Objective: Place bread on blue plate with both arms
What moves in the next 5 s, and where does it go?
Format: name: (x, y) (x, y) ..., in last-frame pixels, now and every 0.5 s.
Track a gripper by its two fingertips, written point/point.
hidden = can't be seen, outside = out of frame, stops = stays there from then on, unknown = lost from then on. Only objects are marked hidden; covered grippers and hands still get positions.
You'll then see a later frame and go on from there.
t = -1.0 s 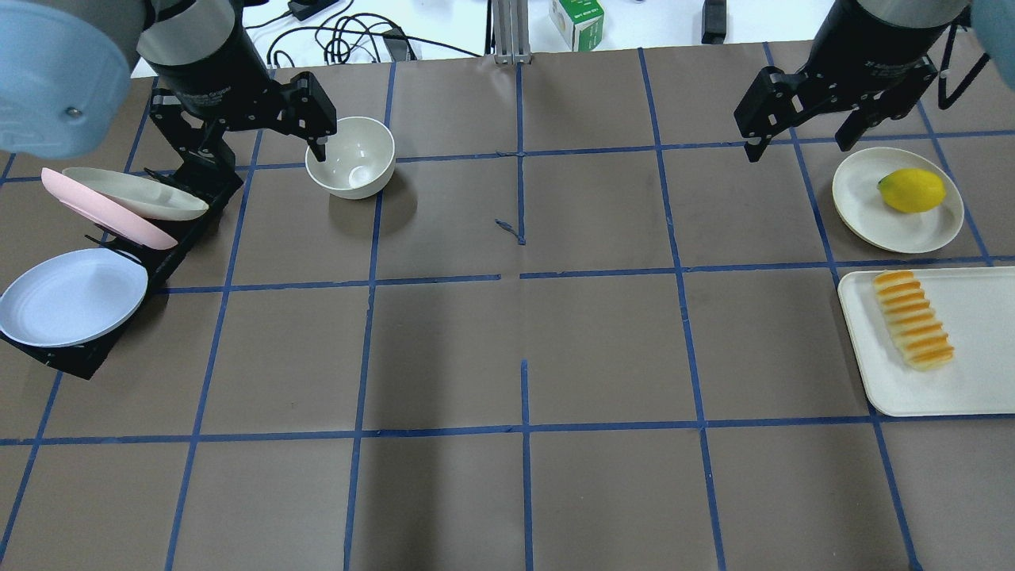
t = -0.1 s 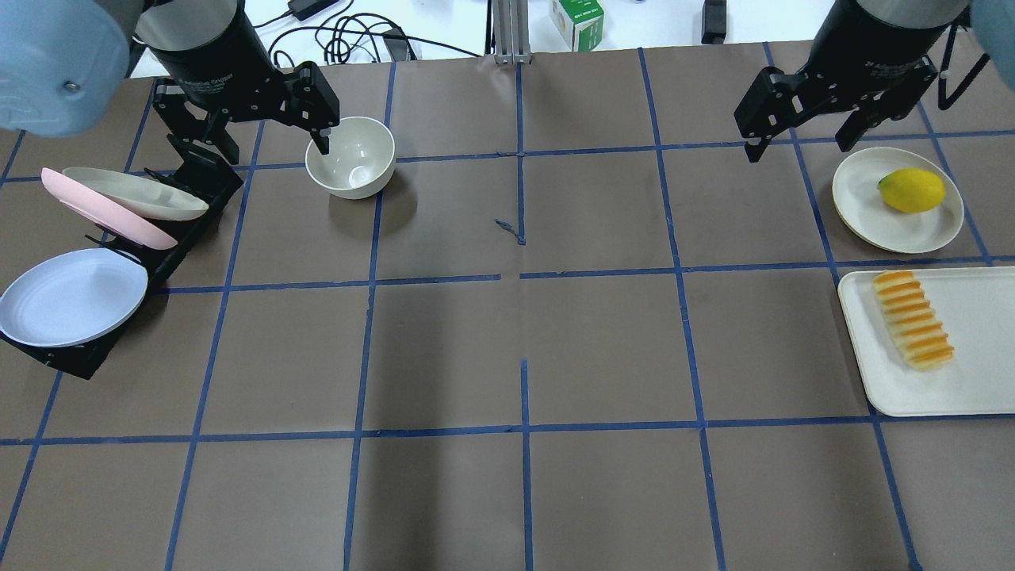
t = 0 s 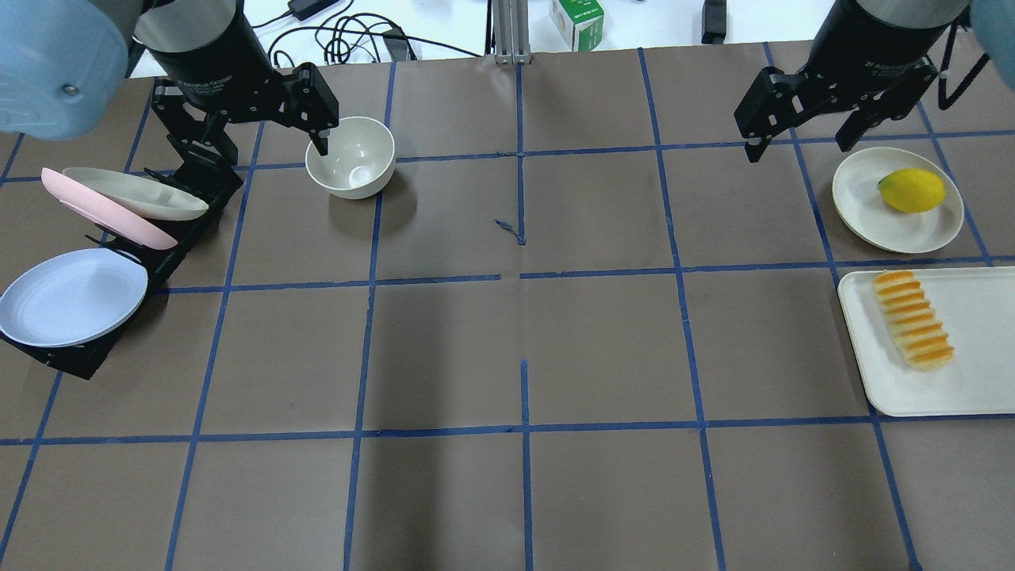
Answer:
blue plate: (71, 297) (71, 297) (71, 297) (71, 297) (71, 297) (71, 297) (71, 297) (71, 297) (59, 300) (48, 292) (39, 278)
ridged golden bread: (913, 319) (913, 319) (913, 319) (913, 319) (913, 319) (913, 319) (913, 319) (912, 320) (919, 310) (929, 277) (939, 233)
robot's left gripper: (238, 159)/(321, 150) (197, 136)/(281, 123) (51, 137)/(138, 112) outside outside outside/(6, 292) outside/(20, 303) outside/(14, 326) outside outside outside
robot's right gripper: (752, 155)/(836, 146) (752, 155)/(836, 146) (752, 156)/(836, 147) (753, 169)/(836, 160) (804, 202)/(883, 197) (877, 275)/(949, 277) (892, 312)/(956, 314) (888, 324)/(941, 325) (910, 321)/(921, 320) (934, 300)/(942, 300) (956, 250)/(963, 250)

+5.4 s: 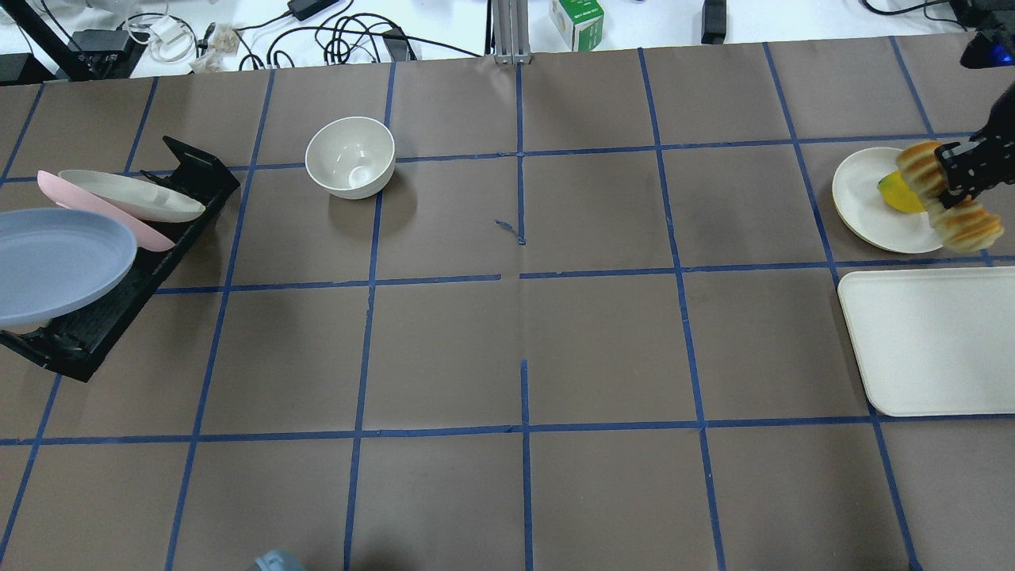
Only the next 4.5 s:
blue plate: (32, 266) (271, 227) (450, 225) (493, 258) (519, 278) stops
ridged golden bread: (948, 197) (888, 171) (820, 166) (748, 194) (659, 222) (562, 257) (508, 277) (514, 285) stops
robot's left gripper: outside (191, 215)/(191, 215) (411, 240)/(411, 240) (459, 272)/(459, 272) (438, 252)/(468, 246) (327, 204)/(397, 197) (255, 192)/(336, 189) (250, 196)/(331, 193) (247, 192)/(328, 189) (245, 188)/(327, 184)
robot's right gripper: (946, 204)/(953, 203) (886, 172)/(894, 172) (830, 166)/(837, 166) (755, 198)/(761, 198) (658, 222)/(665, 222) (549, 252)/(554, 253) (503, 279)/(512, 281) (514, 230)/(566, 241) (606, 174)/(675, 184) (724, 153)/(810, 155)

